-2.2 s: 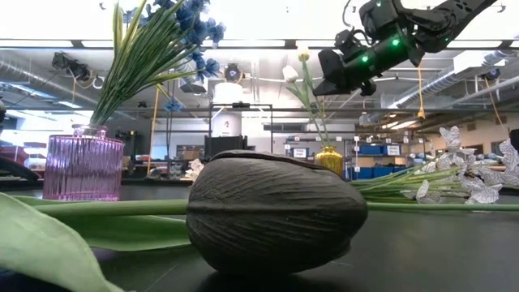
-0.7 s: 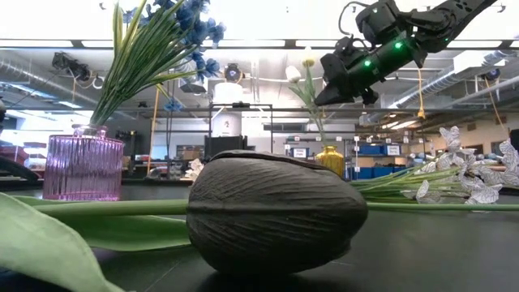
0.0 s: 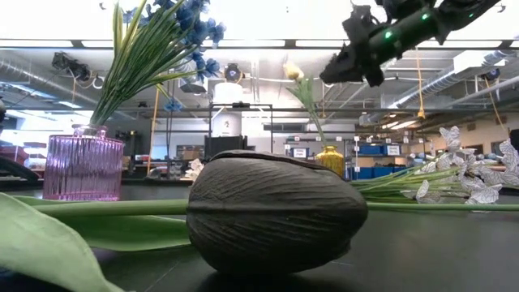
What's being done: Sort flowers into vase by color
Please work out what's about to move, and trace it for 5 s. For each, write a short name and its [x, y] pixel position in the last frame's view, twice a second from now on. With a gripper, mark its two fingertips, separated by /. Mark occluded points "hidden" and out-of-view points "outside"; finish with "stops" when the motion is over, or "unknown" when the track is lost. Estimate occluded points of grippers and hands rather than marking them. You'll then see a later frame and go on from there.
bunch of small white flowers: [444, 176] [444, 176] [444, 176] [444, 176] [448, 181] [450, 185] [437, 164] [415, 124] [401, 105] [388, 94] [364, 72]
right gripper: [319, 76]/[325, 82] [319, 44]/[320, 55] [342, 95]/[344, 103] [366, 153]/[371, 156] [380, 181]/[386, 180] [387, 192]/[391, 190] [383, 164]/[387, 163] [377, 113]/[381, 113] [371, 92]/[374, 92] [364, 82]/[368, 82] [345, 60]/[348, 60]

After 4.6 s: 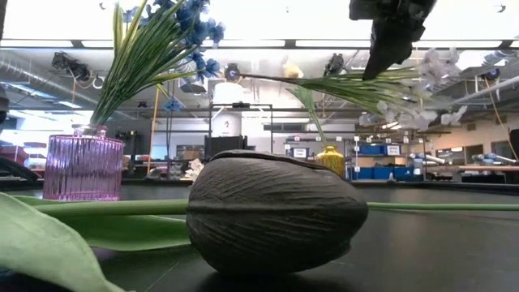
bunch of small white flowers: [385, 91] [357, 65] [340, 49] [328, 37] [326, 31] [326, 29] [328, 27] [320, 35] [336, 19] hidden hidden
left gripper: outside [268, 27]/[278, 25] [284, 22]/[295, 16] [292, 23]/[303, 13] [288, 30]/[296, 21] [290, 29]/[294, 26] [294, 23]/[297, 20] [284, 29]/[288, 27] [306, 20]/[309, 17] outside outside
right gripper: [362, 79]/[366, 79] [339, 54]/[342, 54] [321, 36]/[325, 37] [309, 22]/[312, 23] [306, 17]/[309, 18] [304, 13]/[308, 15] [306, 11]/[311, 15] outside outside outside outside

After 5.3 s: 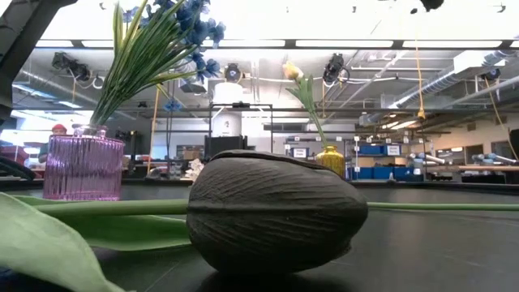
bunch of small white flowers: hidden hidden hidden [271, 2] [271, 2] [281, 5] [302, 9] [314, 14] stops

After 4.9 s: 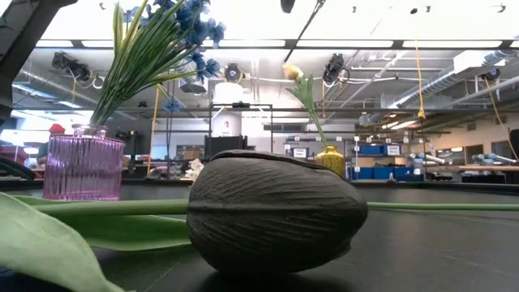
bunch of small white flowers: [313, 14] [314, 14] [315, 12] [317, 10] [319, 8] [319, 8] [324, 8] [337, 13] [330, 18] [332, 36] [336, 45]
right gripper: outside outside outside outside outside outside outside outside [322, 24]/[324, 26] [328, 40]/[329, 42] [332, 53]/[334, 55]

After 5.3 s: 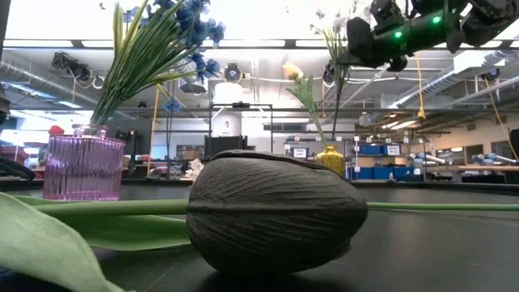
bunch of small white flowers: [339, 50] [334, 59] [328, 73] [328, 78] [327, 81] [327, 84] [328, 84] [330, 83] stops
right gripper: [335, 61]/[337, 63] [329, 69]/[331, 71] [324, 82]/[326, 84] [324, 87]/[325, 89] [324, 88]/[326, 91] [323, 92]/[328, 95] [328, 95]/[336, 100] [337, 94]/[346, 101] [351, 93]/[359, 104] [389, 90]/[388, 114] [433, 90]/[423, 126]

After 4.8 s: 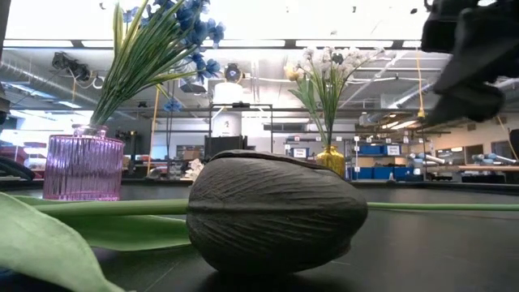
flower with long green stem: [454, 207] [454, 207] [454, 207] [454, 207] [454, 207] [454, 206] [454, 207] [454, 205] [456, 199] [463, 194] [461, 161]

